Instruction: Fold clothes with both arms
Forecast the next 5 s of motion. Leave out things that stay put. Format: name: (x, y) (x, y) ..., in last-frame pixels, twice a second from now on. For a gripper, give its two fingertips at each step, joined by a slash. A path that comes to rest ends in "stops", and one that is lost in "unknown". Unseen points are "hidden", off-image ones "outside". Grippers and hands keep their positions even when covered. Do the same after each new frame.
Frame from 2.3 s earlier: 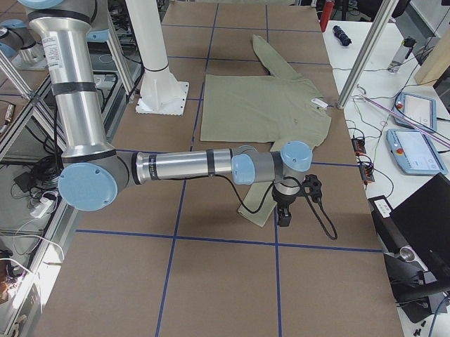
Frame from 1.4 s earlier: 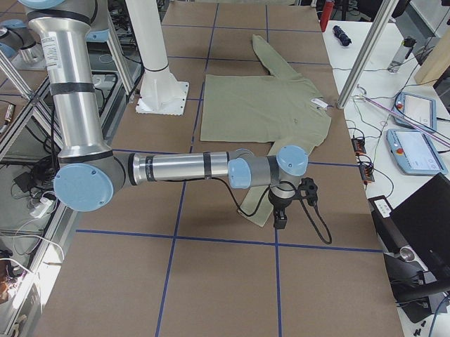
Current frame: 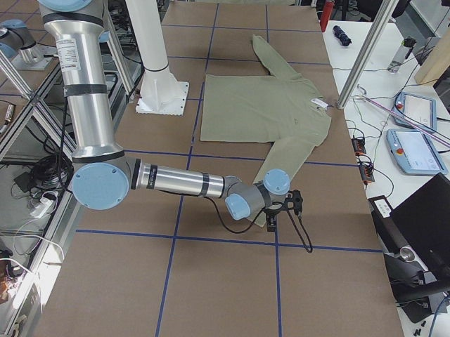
olive green long-sleeve shirt: (268, 119) (268, 119) (268, 119) (268, 119) (268, 119) (268, 115) (268, 110) (267, 108) stops
robot's left gripper: outside outside outside outside outside outside outside outside outside outside/(255, 0) (260, 10)/(259, 15)
robot's right gripper: (268, 207)/(269, 227) (266, 211)/(264, 229) (263, 214)/(261, 229) (261, 223)/(260, 225) (263, 211)/(263, 212) (271, 162)/(271, 162) (282, 97)/(282, 97) (282, 64)/(282, 64) (279, 59)/(277, 63) (279, 40)/(274, 54) (276, 50)/(269, 65)

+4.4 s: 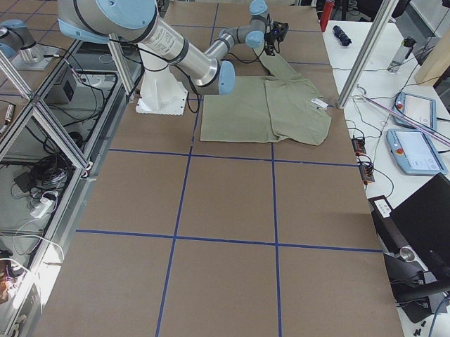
robot's left gripper: outside (260, 7)/(258, 12) (262, 22)/(262, 27) (259, 33)/(259, 37) (258, 36)/(258, 39) (257, 37)/(257, 40) (259, 38)/(259, 38) (263, 36)/(263, 36) (268, 48)/(269, 48) (280, 76)/(280, 76) (272, 102)/(272, 102)
robot's right gripper: (279, 44)/(274, 55) (277, 47)/(270, 61) (271, 62)/(264, 78) (270, 67)/(263, 83) (270, 67)/(263, 83) (270, 66)/(263, 83) (270, 66)/(263, 83) (271, 70)/(264, 87) (275, 90)/(269, 107) (274, 114)/(269, 131) (272, 121)/(267, 139)

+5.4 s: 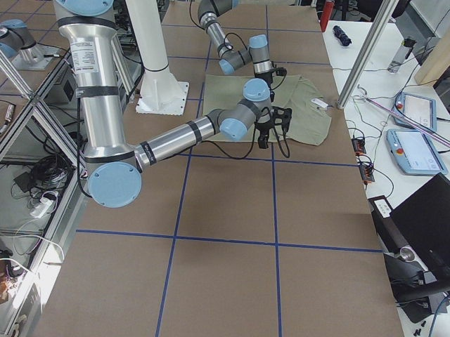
robot's left gripper: (270, 111)/(270, 111) (271, 112)/(275, 113) (266, 96)/(271, 97) (260, 77)/(264, 77) (254, 61)/(256, 63) (250, 53)/(252, 55) (250, 52)/(251, 54) (249, 51)/(251, 53) (249, 50)/(251, 52) (247, 51)/(249, 53) (229, 63)/(232, 66)
robot's right gripper: (270, 128)/(266, 146) (270, 131)/(266, 150) (266, 129)/(262, 147) (257, 124)/(252, 141) (239, 122)/(232, 138) (221, 125)/(212, 138) (208, 131)/(199, 141) (205, 135)/(200, 142) (203, 138)/(199, 142) (200, 139)/(200, 139) (199, 132)/(199, 133)

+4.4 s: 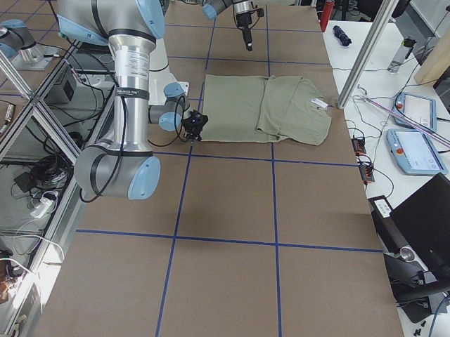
olive green long-sleeve shirt: (264, 110) (264, 110) (264, 110) (264, 110) (264, 110) (264, 110) (264, 109) (261, 107) (251, 103) (250, 101) (259, 102)
robot's left gripper: (248, 50)/(250, 52) (232, 61)/(235, 63) (216, 68)/(219, 73) (206, 71)/(209, 77) (204, 74)/(206, 78) (204, 75)/(206, 78) (206, 77)/(206, 77) (203, 68)/(203, 68) (193, 59)/(193, 60) (189, 54)/(189, 54) (212, 51)/(212, 51)
robot's right gripper: (200, 140)/(200, 140) (199, 133)/(199, 133) (199, 131)/(199, 132) (199, 132)/(199, 132) (199, 132)/(199, 132) (200, 131)/(200, 132) (200, 132)/(200, 132) (196, 125)/(196, 125) (185, 114)/(185, 114) (182, 110)/(182, 110) (202, 108)/(202, 108)

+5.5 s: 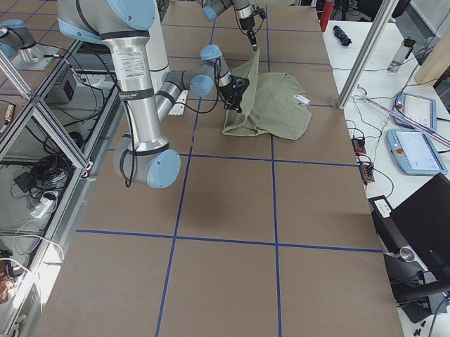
olive green long-sleeve shirt: (269, 103) (272, 103) (274, 104) (275, 104) (275, 104) (275, 105) (275, 105) (272, 106) (268, 108) (261, 110) (235, 117)
robot's left gripper: (255, 51)/(255, 51) (281, 55)/(281, 55) (291, 62)/(291, 62) (291, 65)/(292, 65) (291, 62)/(293, 64) (291, 60)/(292, 62) (290, 60)/(292, 62) (290, 60)/(292, 62) (290, 60)/(292, 62) (285, 60)/(286, 62) (265, 62)/(267, 63)
robot's right gripper: (240, 112)/(240, 112) (275, 124)/(275, 124) (287, 134)/(287, 134) (289, 132)/(289, 133) (284, 119)/(279, 128) (268, 118)/(259, 128) (257, 124)/(248, 134) (252, 127)/(246, 133) (247, 129)/(246, 129) (218, 121)/(218, 122) (183, 117)/(183, 117)

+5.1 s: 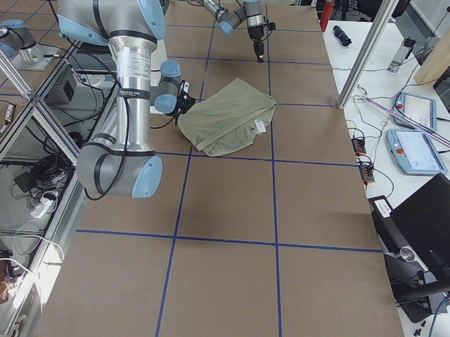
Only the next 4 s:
olive green long-sleeve shirt: (229, 118) (224, 119) (224, 120) (224, 120) (224, 120) (233, 114) (245, 108) (253, 105) (260, 104)
robot's left gripper: (260, 63)/(262, 64) (246, 67)/(249, 68) (233, 74)/(236, 76) (228, 80)/(231, 83) (231, 82)/(233, 84) (235, 82)/(236, 82) (263, 73)/(263, 73) (296, 77)/(296, 77) (292, 70)/(295, 72)
robot's right gripper: (176, 116)/(176, 117) (166, 114)/(159, 121) (196, 110)/(184, 121) (218, 110)/(206, 122) (219, 112)/(207, 124) (219, 111)/(207, 123) (220, 111)/(207, 123) (222, 110)/(210, 123) (229, 104)/(218, 117)

